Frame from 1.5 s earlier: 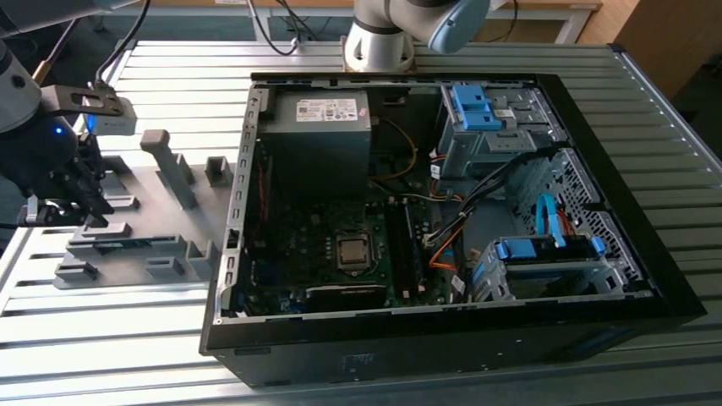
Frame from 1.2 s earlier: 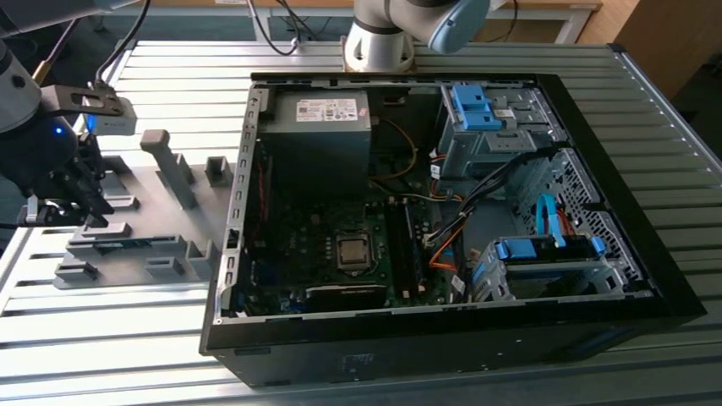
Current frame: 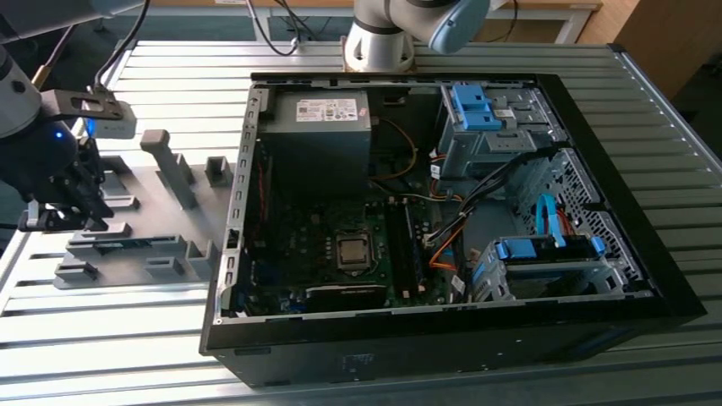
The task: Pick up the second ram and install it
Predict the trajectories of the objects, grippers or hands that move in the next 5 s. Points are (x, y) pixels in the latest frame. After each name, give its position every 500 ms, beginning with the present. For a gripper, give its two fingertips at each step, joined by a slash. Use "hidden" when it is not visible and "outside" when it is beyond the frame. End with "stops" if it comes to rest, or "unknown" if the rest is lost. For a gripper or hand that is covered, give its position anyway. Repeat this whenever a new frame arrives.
gripper: (105, 216)/(100, 228) (105, 217)/(101, 229) (105, 218)/(101, 230) (105, 219)/(101, 231) (106, 221)/(101, 232) (106, 223)/(102, 234) (99, 219)/(94, 231) (93, 213)/(88, 225) (89, 209)/(84, 221) (85, 205)/(80, 217) (81, 201)/(76, 213)

